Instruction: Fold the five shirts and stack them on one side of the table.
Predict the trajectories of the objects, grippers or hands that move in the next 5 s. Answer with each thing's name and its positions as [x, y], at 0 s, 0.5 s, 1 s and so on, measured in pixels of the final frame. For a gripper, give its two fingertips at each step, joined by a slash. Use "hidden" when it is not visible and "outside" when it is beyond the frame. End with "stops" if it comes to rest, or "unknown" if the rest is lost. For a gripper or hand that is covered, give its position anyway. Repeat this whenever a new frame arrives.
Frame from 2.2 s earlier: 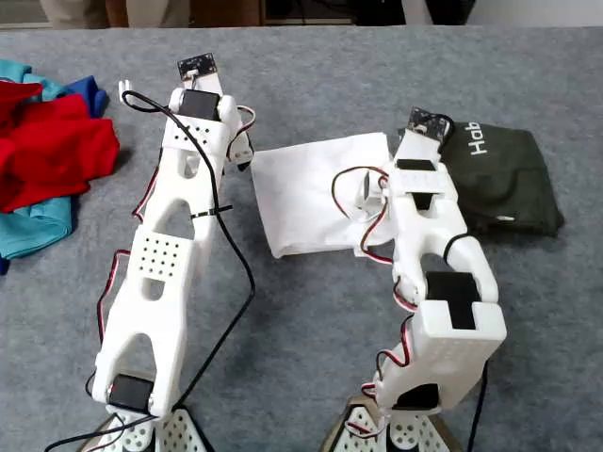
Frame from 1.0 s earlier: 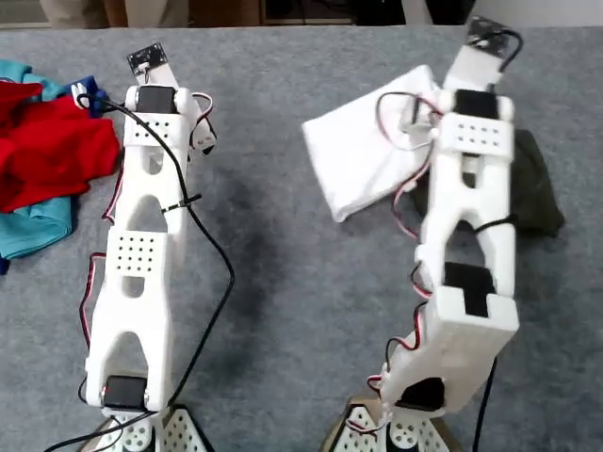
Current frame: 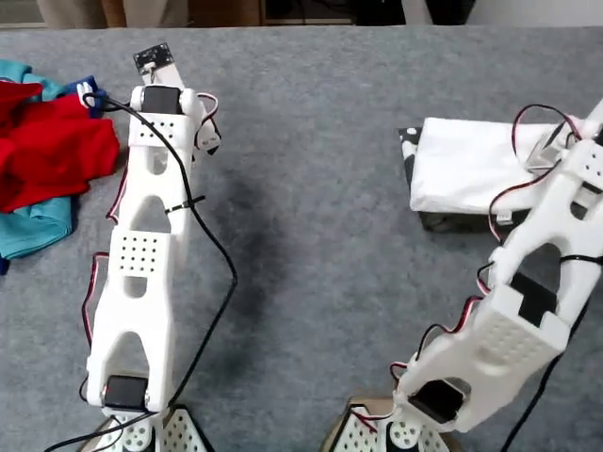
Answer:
white shirt: [490, 169] [491, 182] stops
red shirt: [43, 147] [43, 147] [43, 147] [42, 151] [42, 153] [42, 153] [47, 154] [82, 156] [233, 235] [267, 254] [267, 254]
left gripper: [210, 154]/[192, 157] [212, 154]/[194, 157] [142, 105]/[104, 121] [58, 121]/[39, 157] [9, 127]/[1, 170] [11, 121]/[4, 149] [15, 131]/[8, 145] [92, 149]/[84, 156] [270, 255]/[259, 264] [153, 210]/[144, 218] [102, 211]/[94, 217]
right gripper: [529, 172]/[532, 180] [529, 188]/[531, 199] [550, 179]/[558, 201] [528, 175]/[540, 193] [513, 175]/[527, 191] [509, 182]/[523, 198] [503, 191]/[518, 207] [500, 196]/[514, 212] [497, 200]/[511, 216] [350, 210]/[370, 214] [302, 218]/[323, 217]

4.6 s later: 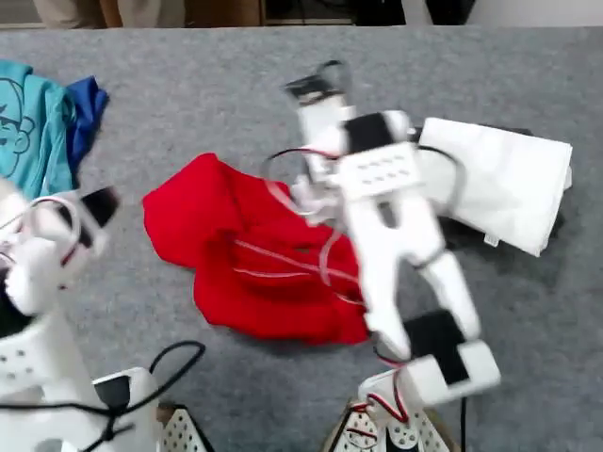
red shirt: [267, 254] [268, 254] [271, 254] [282, 253] [294, 253] [300, 254] [301, 256] [301, 256] [283, 258] [260, 261] [241, 266]
left gripper: [115, 193]/[106, 201] [99, 216]/[91, 221] [100, 232]/[90, 235] [171, 222]/[150, 219] [241, 213]/[210, 202] [276, 218]/[236, 207] [275, 226]/[241, 219] [259, 222]/[244, 222] [204, 224]/[193, 227] [139, 226]/[129, 231] [81, 237]/[72, 242]
right gripper: [314, 213]/[335, 213] [299, 220]/[320, 219] [294, 226]/[313, 224] [329, 232]/[345, 231] [365, 239]/[377, 238] [379, 241]/[389, 240] [379, 241]/[389, 240] [379, 241]/[389, 240] [377, 261]/[391, 258] [375, 286]/[393, 281] [363, 294]/[385, 287]

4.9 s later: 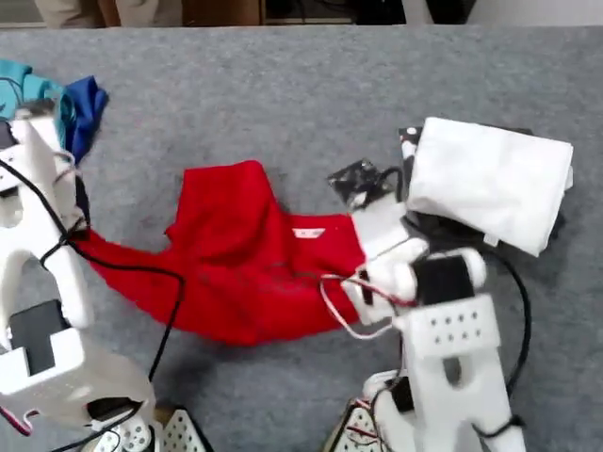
red shirt: [241, 264] [239, 276] [231, 285] [225, 288] [242, 292] [257, 297] [264, 301] stops
left gripper: [87, 229]/[77, 234] [60, 270]/[53, 274] [28, 301]/[21, 305] [10, 307]/[4, 312] [37, 292]/[29, 297] [64, 281]/[56, 287] [81, 281]/[73, 286] [77, 284]/[70, 289] [80, 291]/[73, 297] [86, 296]/[78, 301] [91, 300]/[83, 304]
right gripper: [373, 306]/[395, 299] [323, 248]/[347, 240] [282, 224]/[308, 215] [285, 230]/[302, 224] [337, 259]/[347, 256] [372, 283]/[384, 278] [383, 288]/[398, 279] [381, 263]/[402, 254] [328, 225]/[352, 215] [293, 207]/[317, 197] [265, 195]/[288, 185]

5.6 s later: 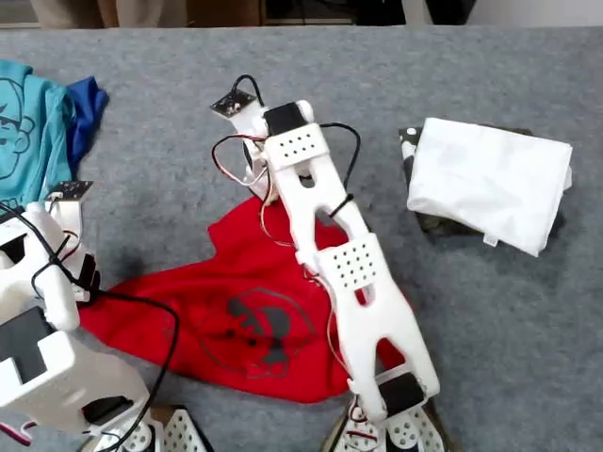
red shirt: [266, 302] [266, 302] [267, 301] [281, 270] [287, 257] [287, 257] [287, 257] [287, 257] [287, 257] [287, 257] [279, 199]
left gripper: [91, 300]/[83, 304] [91, 300]/[83, 304] [91, 300]/[83, 304] [129, 228]/[113, 236] [135, 175]/[104, 194] [140, 176]/[103, 192] [144, 194]/[118, 200] [131, 192]/[119, 198] [132, 194]/[122, 198] [129, 197]/[122, 201] [92, 128]/[84, 132]
right gripper: [266, 201]/[288, 190] [267, 201]/[281, 193] [271, 196]/[280, 191] [320, 145]/[330, 142] [338, 127]/[348, 125] [337, 129]/[347, 127] [337, 129]/[347, 127] [337, 129]/[347, 127] [337, 129]/[347, 127] [337, 129]/[347, 127] [369, 65]/[382, 64]

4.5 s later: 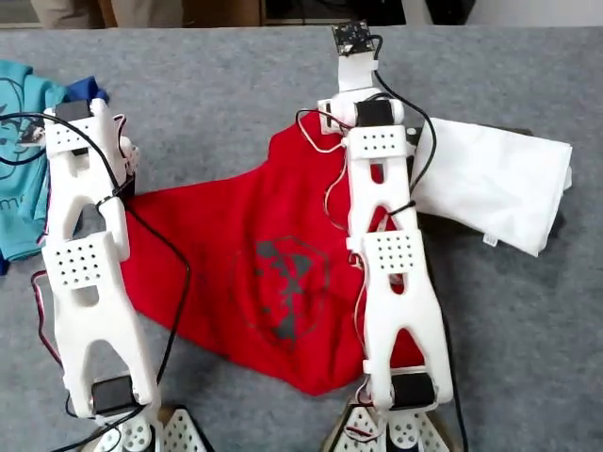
red shirt: [287, 257] [279, 199] [271, 141] [273, 188] [325, 268] [300, 240] [275, 212] [250, 184] [250, 184] [253, 205] [257, 228]
left gripper: [129, 197]/[122, 201] [92, 128]/[84, 132] [55, 58]/[45, 63] [0, 202]/[0, 209] [2, 281]/[0, 282] [16, 221]/[11, 223] [31, 162]/[22, 164] [45, 103]/[33, 105] [70, 88]/[57, 89] [94, 133]/[82, 136] [116, 192]/[105, 198]
right gripper: [337, 129]/[347, 127] [369, 65]/[382, 64] [400, 0]/[416, 0] [479, 11]/[498, 13] [574, 132]/[595, 135] [499, 88]/[517, 90] [425, 44]/[439, 45] [351, 0]/[361, 0] [331, 7]/[340, 5] [334, 60]/[344, 56] [346, 129]/[355, 124]

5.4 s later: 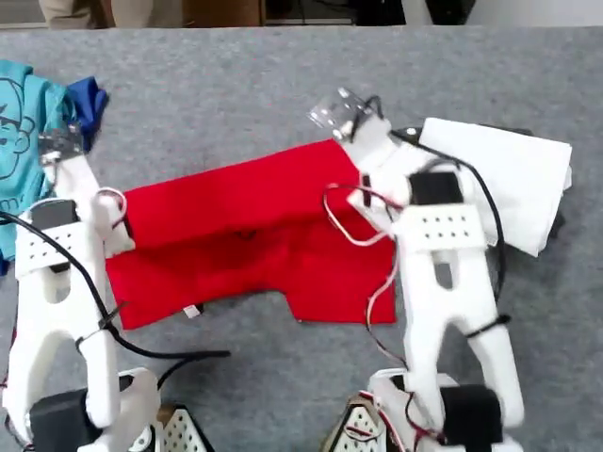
left gripper: [129, 238]/[119, 243] [141, 277]/[131, 281] [136, 289]/[126, 293] [146, 301]/[136, 304] [150, 302]/[139, 307] [145, 296]/[124, 305] [102, 270]/[75, 276] [118, 234]/[93, 244] [115, 216]/[98, 225] [102, 204]/[87, 215] [102, 214]/[86, 224]
right gripper: [362, 196]/[371, 191] [374, 250]/[383, 245] [380, 280]/[389, 275] [382, 298]/[392, 293] [382, 304]/[395, 297] [385, 304]/[406, 292] [360, 280]/[384, 268] [342, 205]/[366, 195] [348, 176]/[373, 169] [351, 159]/[375, 154] [351, 153]/[376, 148]

